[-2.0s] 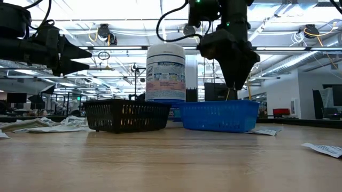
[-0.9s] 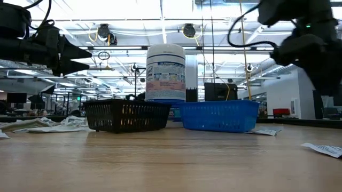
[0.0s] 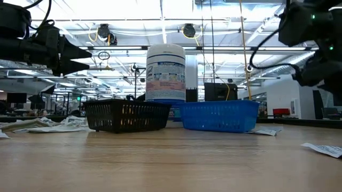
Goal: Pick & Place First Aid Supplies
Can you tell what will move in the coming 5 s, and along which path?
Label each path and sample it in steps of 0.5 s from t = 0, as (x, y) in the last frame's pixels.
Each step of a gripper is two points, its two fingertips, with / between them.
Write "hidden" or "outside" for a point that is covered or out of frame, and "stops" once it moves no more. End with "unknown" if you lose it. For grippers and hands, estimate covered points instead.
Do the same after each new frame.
small white sachet: hidden hidden hidden hidden hidden (249, 82) (232, 90) hidden hidden hidden hidden
robot's right gripper: outside outside outside outside (310, 81)/(310, 81) (245, 78)/(245, 78) (234, 93)/(234, 93) (231, 108)/(231, 108) (235, 106)/(236, 105) (238, 85)/(244, 87) (255, 76)/(263, 78)

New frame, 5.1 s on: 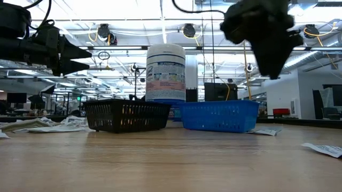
small white sachet: hidden hidden hidden hidden hidden hidden (310, 86) (269, 80) (228, 77) hidden hidden
robot's right gripper: (264, 73)/(271, 76) (336, 55)/(340, 61) outside outside outside outside (315, 83)/(315, 83) (264, 79)/(264, 79) (230, 79)/(230, 79) (229, 101)/(229, 101) (228, 104)/(229, 104)

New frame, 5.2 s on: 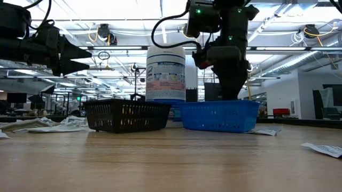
small white sachet: (265, 131) (265, 131) (265, 131) (265, 131) (265, 131) (266, 131) (288, 115) (287, 90) (254, 89) hidden hidden
robot's right gripper: (227, 102)/(230, 102) (233, 86)/(239, 90) (248, 75)/(253, 79) (272, 102)/(276, 102) (270, 123)/(274, 124) (271, 124)/(271, 124) (290, 113)/(290, 113) (302, 80)/(302, 80) (239, 76)/(239, 76) (236, 97)/(236, 97) (239, 93)/(241, 93)

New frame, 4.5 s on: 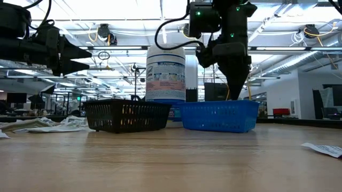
small white sachet: (327, 150) (327, 150) (327, 150) (327, 150) (327, 150) (328, 151) (325, 137) (311, 101) (269, 77) (233, 80) (219, 95)
robot's right gripper: (236, 97)/(236, 97) (239, 93)/(241, 93) (250, 69)/(256, 72) (280, 67)/(285, 73) (313, 62)/(321, 73) outside (341, 155)/(341, 151) (327, 122)/(327, 122) (275, 57)/(275, 58) (234, 77)/(234, 77) (221, 97)/(222, 97)

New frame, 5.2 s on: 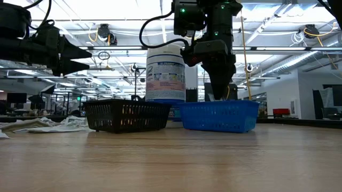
robot's left gripper: (89, 67)/(92, 56) (90, 67)/(92, 56) (89, 67)/(92, 56) (89, 67)/(92, 56) (89, 67)/(92, 56) (89, 67)/(92, 56) (89, 67)/(92, 56) (89, 67)/(92, 56) (89, 68)/(92, 54) (70, 76)/(83, 59) (73, 73)/(98, 57)
robot's right gripper: (220, 97)/(221, 97) (217, 88)/(220, 90) (223, 73)/(222, 78) (233, 52)/(232, 56) (248, 49)/(251, 54) (257, 69)/(261, 74) (258, 63)/(262, 69) stops

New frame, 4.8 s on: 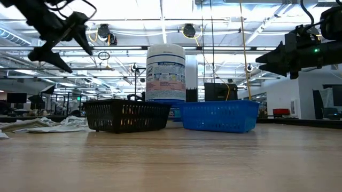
white wrapped bandage: (61, 123) (61, 123) (61, 123) (61, 123) (61, 123) (60, 116) (51, 97) (69, 81) (112, 75) (111, 78) hidden
Lysol wipes canister: (166, 86) (166, 86) (166, 86) (166, 86) (166, 86) (166, 86) (166, 86) (169, 86) (181, 84) (176, 85) (176, 85)
blue plastic basket: (219, 116) (219, 116) (219, 116) (219, 116) (219, 116) (219, 116) (219, 116) (220, 116) (226, 116) stops
robot's left gripper: (72, 73)/(93, 57) (58, 80)/(91, 70) (37, 101)/(73, 104) (53, 131)/(88, 130) (58, 131)/(74, 131) (66, 126)/(67, 126) (40, 97)/(40, 97) (68, 81)/(68, 81) (110, 80)/(110, 80) (122, 81)/(122, 81) (114, 102)/(124, 101)

